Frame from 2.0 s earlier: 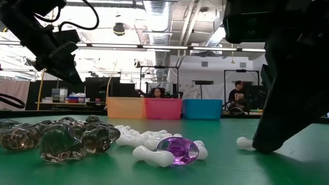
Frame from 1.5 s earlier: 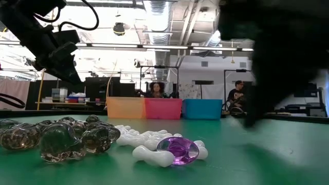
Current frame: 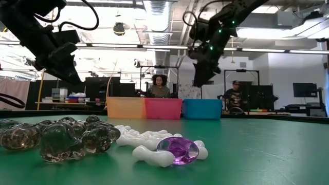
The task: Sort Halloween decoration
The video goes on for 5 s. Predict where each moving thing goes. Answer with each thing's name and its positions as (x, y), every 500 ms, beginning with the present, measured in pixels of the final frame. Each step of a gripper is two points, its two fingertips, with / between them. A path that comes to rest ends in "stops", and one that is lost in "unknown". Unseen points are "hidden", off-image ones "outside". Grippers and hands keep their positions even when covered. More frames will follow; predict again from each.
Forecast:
robot's left gripper: (76, 82)/(80, 82) (76, 82)/(80, 82) (77, 83)/(80, 83) (77, 84)/(80, 83) (75, 86)/(79, 88) (74, 89)/(77, 90) (76, 87)/(80, 89) (82, 86)/(85, 86) (79, 91)/(83, 92) (86, 91)/(89, 91) (90, 88)/(92, 86)
robot's right gripper: (193, 86)/(197, 87) (155, 56)/(155, 61) (111, 80)/(109, 85) (105, 74)/(103, 80) (136, 47)/(132, 55) (129, 39)/(128, 49) (126, 30)/(127, 42) (141, 13)/(140, 28) (163, 6)/(161, 20) outside (182, 85)/(185, 100)

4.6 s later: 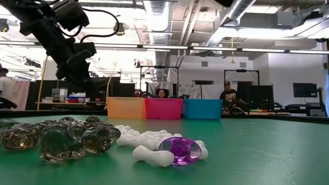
translucent purple ornament: (179, 151) (179, 151) (179, 151) (169, 147) (156, 138) (142, 138) (136, 139) (136, 139) (136, 139) (140, 140) (154, 139)
white toy bone: (154, 156) (154, 156) (154, 156) (148, 156) (135, 154) (133, 154) (133, 154) (133, 154) (133, 154) (131, 159) (151, 168)
white toy bone: (200, 150) (200, 150) (200, 150) (250, 137) (238, 129) (220, 125) (206, 123) (197, 122) (189, 121) (185, 120) (186, 120)
white toy bone: (161, 144) (161, 144) (161, 144) (161, 144) hidden (171, 143) (171, 143) (171, 143) (171, 143) (171, 143) (178, 144)
robot's left gripper: (88, 90)/(91, 90) (89, 88)/(90, 85) (84, 82)/(84, 79) (82, 78)/(82, 75) (82, 78)/(82, 75) (82, 78)/(82, 75) (80, 78)/(79, 75) (77, 75)/(76, 71) stops
robot's right gripper: outside (174, 98)/(182, 108) (187, 103)/(189, 109) (182, 159)/(187, 147) (166, 149)/(169, 146) (149, 110)/(149, 110) (142, 50)/(143, 51) (128, 98)/(131, 102) (136, 110)/(143, 114) (126, 140)/(140, 138) (144, 151)/(148, 150)

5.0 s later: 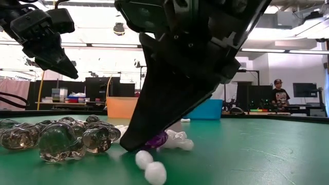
translucent purple ornament: (154, 139) (166, 124) (168, 67) hidden (156, 118) (155, 118) hidden hidden hidden hidden hidden
white toy bone: (151, 168) (145, 169) (141, 169) (149, 169) (143, 169) (148, 169) (145, 169) stops
white toy bone: (178, 144) (191, 144) (196, 144) stops
white toy bone: (174, 137) (190, 139) (224, 135) (246, 133) (258, 132) (260, 132) stops
robot's left gripper: (77, 77)/(76, 73) (77, 77)/(76, 74) (77, 77)/(76, 74) (78, 76)/(77, 74) (75, 77)/(74, 74) (71, 76)/(70, 73) (73, 75)/(72, 73) (73, 75)/(72, 73) (73, 75)/(72, 73) (72, 76)/(72, 73) (70, 76)/(69, 74)
robot's right gripper: (144, 151)/(148, 150) (152, 127)/(152, 127) (154, 64)/(154, 64) (159, 72)/(160, 72) (150, 77)/(151, 77) (151, 108)/(155, 107) (155, 121)/(160, 119) (157, 122)/(157, 122) (151, 112)/(151, 112) (158, 82)/(159, 81) (170, 84)/(173, 85)

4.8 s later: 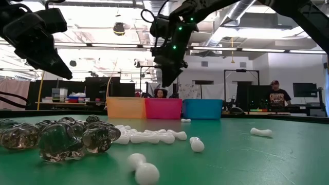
white toy bone: (186, 120) (186, 120) (186, 120) hidden hidden (183, 120) (204, 123) hidden hidden hidden hidden
robot's left gripper: (71, 76)/(71, 74) (66, 71)/(65, 68) (67, 68)/(66, 64) (71, 64)/(71, 60) (72, 62)/(72, 59) (70, 65)/(70, 62) (69, 65)/(69, 63) (68, 67)/(68, 64) (68, 67)/(68, 65) (70, 65)/(70, 63) (71, 64)/(71, 62)
robot's right gripper: (163, 86)/(167, 85) (176, 72)/(177, 74) (179, 93)/(180, 94) (187, 103)/(188, 102) (180, 126)/(182, 125) (185, 140)/(186, 140) (178, 115)/(178, 115) (198, 84)/(199, 86) outside outside outside

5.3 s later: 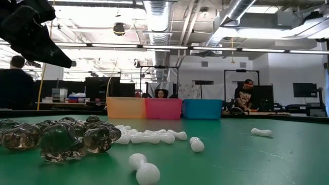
robot's left gripper: (71, 63)/(71, 61) (71, 64)/(71, 62) (71, 64)/(71, 63) (70, 65)/(70, 63) (70, 65)/(70, 63) (70, 65)/(70, 63) (70, 65)/(70, 63) (68, 68)/(67, 66) (66, 70)/(65, 67) (61, 71)/(58, 67) (61, 71)/(58, 67)
robot's right gripper: outside outside outside outside (265, 104)/(265, 104) (192, 77)/(192, 77) (203, 73)/(203, 72) (198, 87)/(203, 87) (226, 57)/(229, 61) (245, 88)/(248, 95) (256, 111)/(259, 114)

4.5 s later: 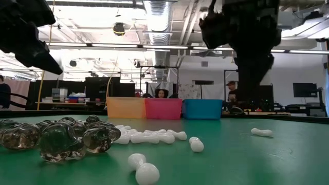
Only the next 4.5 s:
white toy bone: (262, 132) (262, 132) (262, 132) (262, 132) (260, 131) (239, 107) hidden hidden hidden hidden
robot's right gripper: (245, 88)/(248, 95) (256, 111)/(259, 114) (255, 113)/(261, 116) (263, 137)/(268, 136) (268, 143)/(269, 143) (245, 113)/(245, 113) (205, 88)/(205, 89) (199, 90)/(203, 91) (179, 78)/(186, 84) (192, 46)/(204, 60)

